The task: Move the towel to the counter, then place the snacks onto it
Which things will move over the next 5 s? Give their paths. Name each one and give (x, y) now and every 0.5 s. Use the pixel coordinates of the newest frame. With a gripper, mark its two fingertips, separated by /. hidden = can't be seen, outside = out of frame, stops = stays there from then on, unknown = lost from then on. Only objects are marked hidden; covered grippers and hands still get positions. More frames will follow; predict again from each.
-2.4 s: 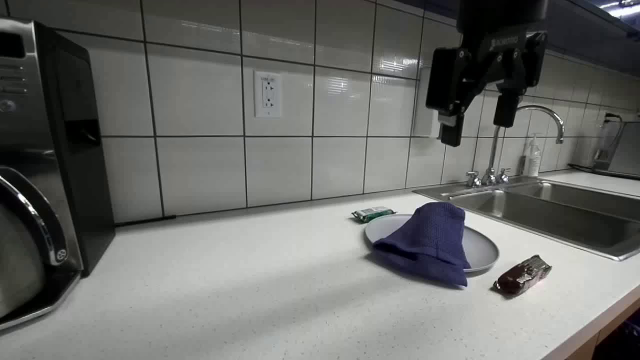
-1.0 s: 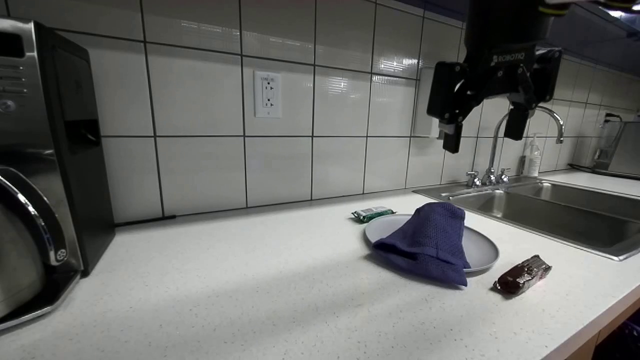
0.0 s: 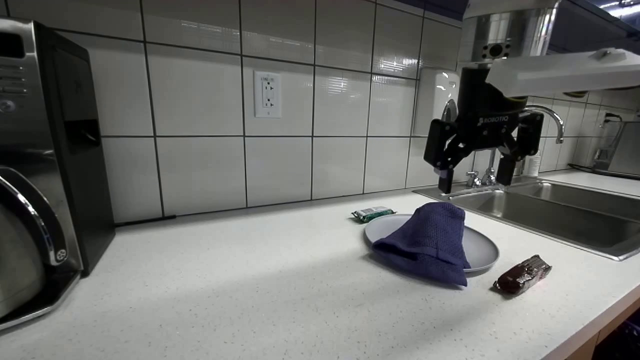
gripper: (499, 184)/(445, 191) (497, 196)/(445, 203) (491, 202)/(441, 206) (487, 204)/(438, 209) (484, 206)/(438, 213) (467, 208)/(427, 217) (455, 212)/(417, 221) (459, 219)/(422, 229) (453, 230)/(427, 237) (440, 233)/(434, 235) (430, 227)/(426, 228)

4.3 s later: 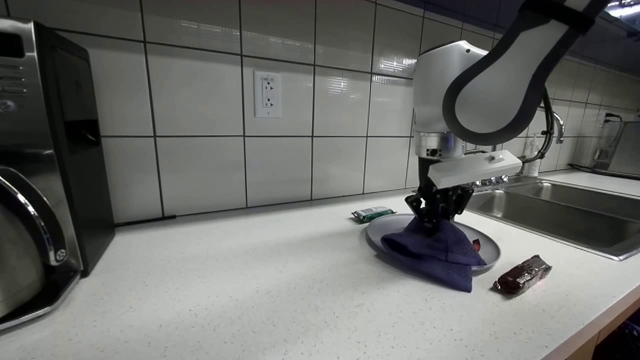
purple towel: (433, 253) (427, 250) (418, 245) (395, 242) (371, 241) (352, 251) (336, 263) (328, 265) (327, 259) stops
gripper: (444, 233)/(433, 236) (434, 231)/(430, 232) (420, 217)/(415, 218) (399, 209)/(394, 210) (376, 206)/(371, 207) (356, 217)/(350, 219) (340, 233)/(335, 235) (335, 235)/(326, 238) (347, 215)/(317, 224) (367, 196)/(331, 205) (383, 192)/(346, 199)

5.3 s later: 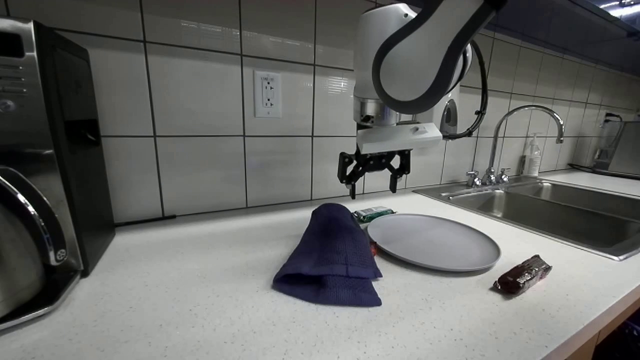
gripper: (390, 192)/(354, 197) (402, 193)/(365, 198) (415, 193)/(377, 198) (423, 195)/(385, 199) (434, 195)/(395, 199) (431, 200)/(393, 202) (422, 195)/(385, 197) (412, 196)/(377, 196) (399, 200)/(366, 198) (391, 203)/(361, 199) (392, 208)/(363, 203)

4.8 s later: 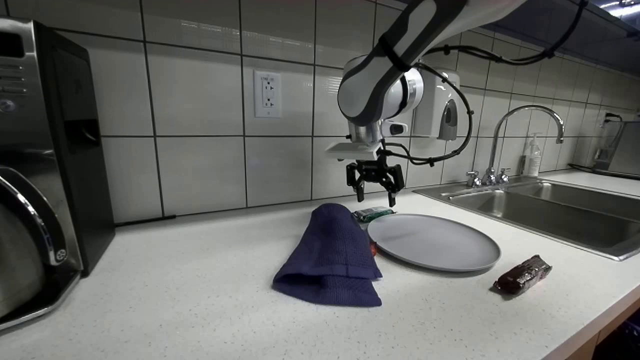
gripper: (391, 206)/(362, 202) (392, 210)/(364, 205) (388, 209)/(361, 203) (385, 209)/(359, 203) (385, 211)/(360, 205) (385, 214)/(359, 208) (384, 215)/(362, 210) (379, 215)/(368, 213) (379, 215)/(368, 213) (378, 214)/(367, 212) (373, 207)/(363, 204)

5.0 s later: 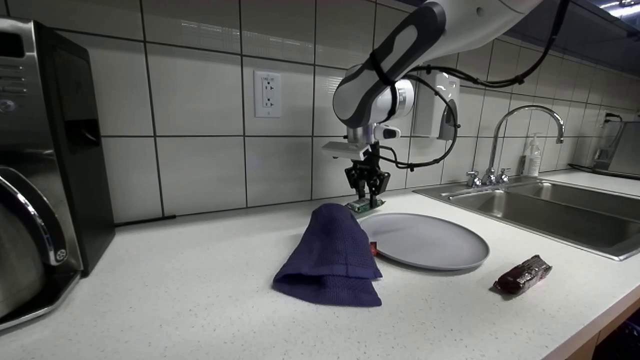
green snack packet: (365, 205) (364, 201) (377, 204) (392, 212) (400, 221) (401, 228) stops
gripper: (373, 207)/(363, 204) (373, 203)/(362, 200) (384, 205)/(372, 202) (404, 214)/(391, 211) (416, 221)/(400, 217) (430, 211)/(397, 204) (447, 212)/(410, 204) (468, 225)/(426, 214) (500, 229)/(452, 217) (539, 241)/(485, 226) (564, 256)/(503, 240)

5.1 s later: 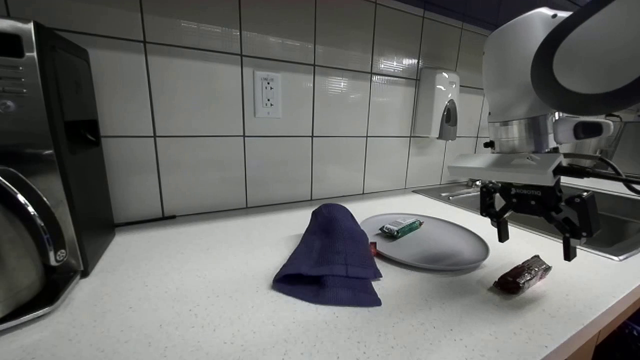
dark red snack packet: (522, 276) (522, 276) (522, 276) (522, 276) (522, 276) (522, 276) (523, 276) (530, 281) (534, 284) (527, 272) (510, 252)
gripper: (567, 259)/(506, 242) (588, 273)/(521, 255) (596, 277)/(526, 259) (592, 276)/(524, 258) (593, 281)/(524, 262) (588, 284)/(521, 264) (582, 285)/(521, 267) (560, 284)/(536, 277) (553, 282)/(542, 279) (546, 271)/(536, 267) (530, 251)/(521, 248)

